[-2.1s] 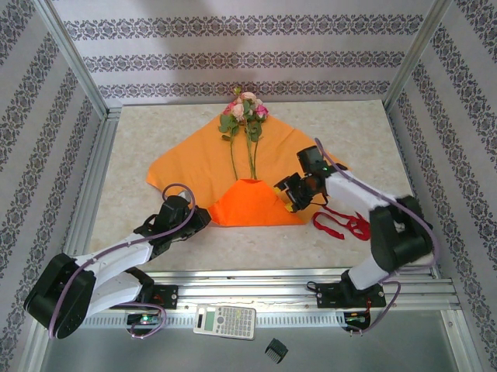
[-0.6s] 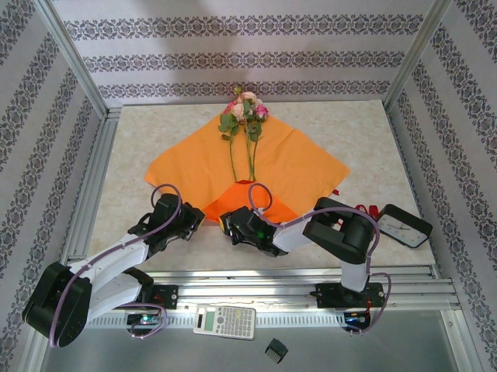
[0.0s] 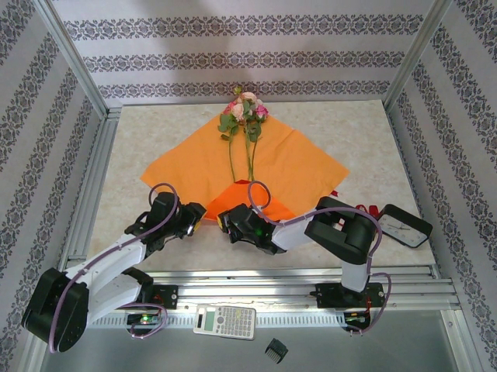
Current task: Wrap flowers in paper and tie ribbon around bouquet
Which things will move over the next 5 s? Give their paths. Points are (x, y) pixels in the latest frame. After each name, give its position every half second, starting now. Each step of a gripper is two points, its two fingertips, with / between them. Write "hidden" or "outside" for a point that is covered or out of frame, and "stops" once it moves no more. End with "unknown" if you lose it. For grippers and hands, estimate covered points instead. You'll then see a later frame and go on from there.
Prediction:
robot's left gripper: (200, 220)/(205, 211) (207, 218)/(207, 217) (207, 215)/(207, 215) (207, 215)/(207, 215) (204, 215)/(204, 215) (202, 215)/(202, 215) (201, 214)/(201, 214) (200, 215)/(200, 215) (200, 215)/(200, 215) (199, 217)/(200, 215) (192, 217)/(192, 216)
robot's right gripper: (219, 217)/(219, 217) (219, 214)/(220, 219) (222, 211)/(223, 220) (230, 215)/(230, 215) (239, 218)/(239, 218) (250, 218)/(250, 218) (263, 216)/(265, 219) (280, 213)/(282, 219) (290, 213)/(292, 217) (295, 216)/(295, 216) (294, 214)/(298, 219)

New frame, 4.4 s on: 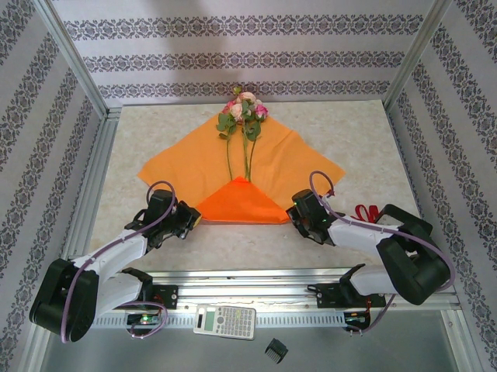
orange wrapping paper: (241, 172) (241, 173) (241, 174) (241, 174) (248, 172) (260, 175) (267, 177) stops
robot's left gripper: (200, 215)/(200, 215) (192, 217)/(192, 216) (192, 218)/(192, 218) (192, 220)/(192, 220) (204, 214)/(204, 214) (218, 213)/(218, 213) (222, 216)/(222, 216) (231, 220)/(231, 220) (236, 221)/(236, 221) (239, 219)/(239, 219) (234, 212)/(243, 217)
robot's right gripper: (294, 214)/(294, 214) (296, 217)/(296, 217) (289, 202)/(296, 209) (224, 219)/(225, 219) (225, 224)/(226, 224) (224, 224)/(227, 225) (232, 219)/(233, 219) (241, 198)/(252, 203) (240, 200)/(252, 208) (242, 199)/(252, 205) (252, 202)/(252, 202)

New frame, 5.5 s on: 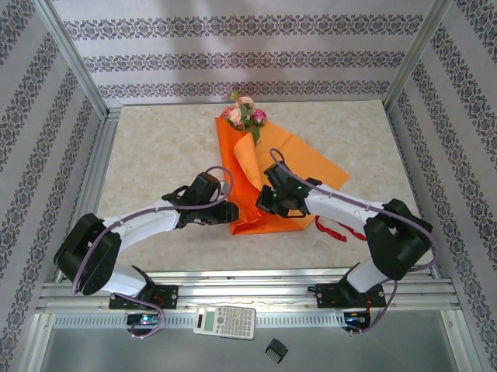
robot's left gripper: (229, 216)/(237, 215) (221, 225)/(233, 229) (225, 220)/(238, 223) (235, 222)/(248, 231) (231, 224)/(234, 227) (225, 225)/(232, 230) (200, 211)/(214, 208) (210, 214)/(220, 210) (207, 215)/(220, 211) (221, 206)/(237, 214) (220, 206)/(224, 208)
robot's right gripper: (260, 206)/(260, 206) (258, 208)/(258, 208) (263, 211)/(263, 211) (263, 211)/(263, 211) (261, 209)/(262, 209) (260, 208)/(260, 208) (244, 213)/(244, 213) (238, 208)/(248, 213) (244, 208)/(252, 213) (267, 202)/(275, 209) (263, 213)/(267, 216)

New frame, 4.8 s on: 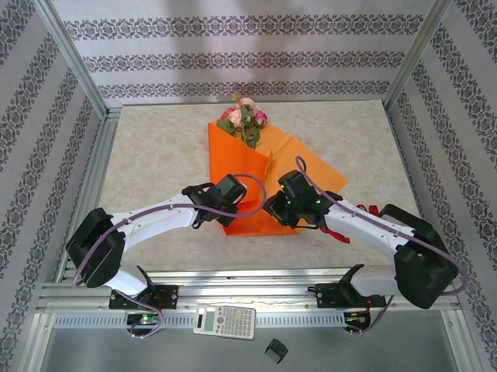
orange wrapping paper: (265, 181) (264, 181) (263, 181) (258, 180) (252, 179) (252, 180) (256, 181) (260, 182) (264, 183) stops
robot's left gripper: (223, 206)/(230, 211) (196, 225)/(201, 224) (193, 225)/(200, 222) (194, 214)/(211, 210) (199, 213)/(205, 212) (199, 217)/(199, 217) (197, 220)/(197, 220) (209, 215)/(209, 215) (236, 224)/(236, 225) (243, 228)/(250, 233) (231, 217)/(233, 217)
robot's right gripper: (266, 210)/(271, 215) (243, 222)/(243, 222) (214, 230)/(214, 230) (214, 231)/(215, 231) (215, 231)/(215, 231) (212, 232)/(212, 232) (209, 214)/(210, 214) (208, 214)/(214, 216) (251, 206)/(255, 210) (264, 213)/(270, 218) (250, 221)/(253, 224)

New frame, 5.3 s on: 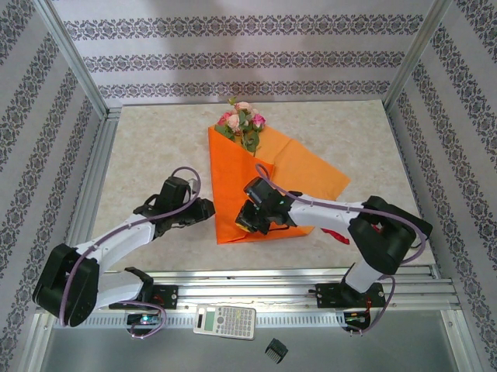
robot's left gripper: (209, 212)/(214, 209) (215, 214)/(221, 210) (222, 207)/(222, 207) (223, 192)/(223, 192) (218, 178)/(218, 178) (218, 164)/(218, 164) (219, 153)/(219, 153) (203, 162)/(205, 160) (203, 147)/(203, 147) (203, 141)/(203, 141) (195, 167)/(200, 161)
robot's right gripper: (239, 223)/(241, 225) (248, 232)/(248, 232) (248, 231)/(248, 232) (248, 231)/(248, 231) (245, 229)/(245, 229) (243, 226)/(244, 227) (242, 224)/(242, 224) (246, 228)/(246, 228) stops

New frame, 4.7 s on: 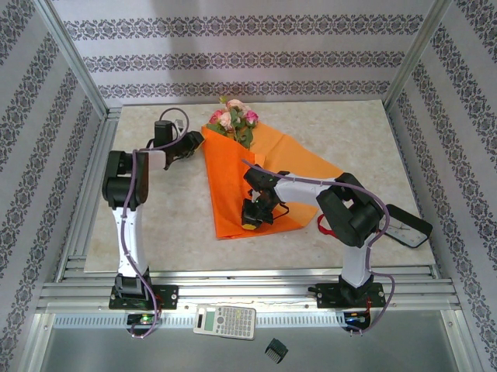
robot's left gripper: (200, 142)/(203, 138) (204, 187)/(210, 181) (215, 203)/(215, 203) (215, 215)/(220, 211) (216, 224)/(221, 221) (217, 234)/(221, 231) (212, 238)/(217, 233) (220, 222)/(224, 219) (247, 227)/(250, 225) (248, 226)/(251, 224) (250, 224)/(253, 222)
robot's right gripper: (245, 228)/(245, 228) (245, 227)/(245, 228) (245, 227)/(245, 228) (243, 227)/(243, 227) (242, 228)/(242, 228) (241, 228)/(241, 228) (237, 225)/(243, 228) (270, 214)/(279, 219) (292, 221)/(297, 226) (292, 219)/(297, 223) (296, 223)/(299, 225)

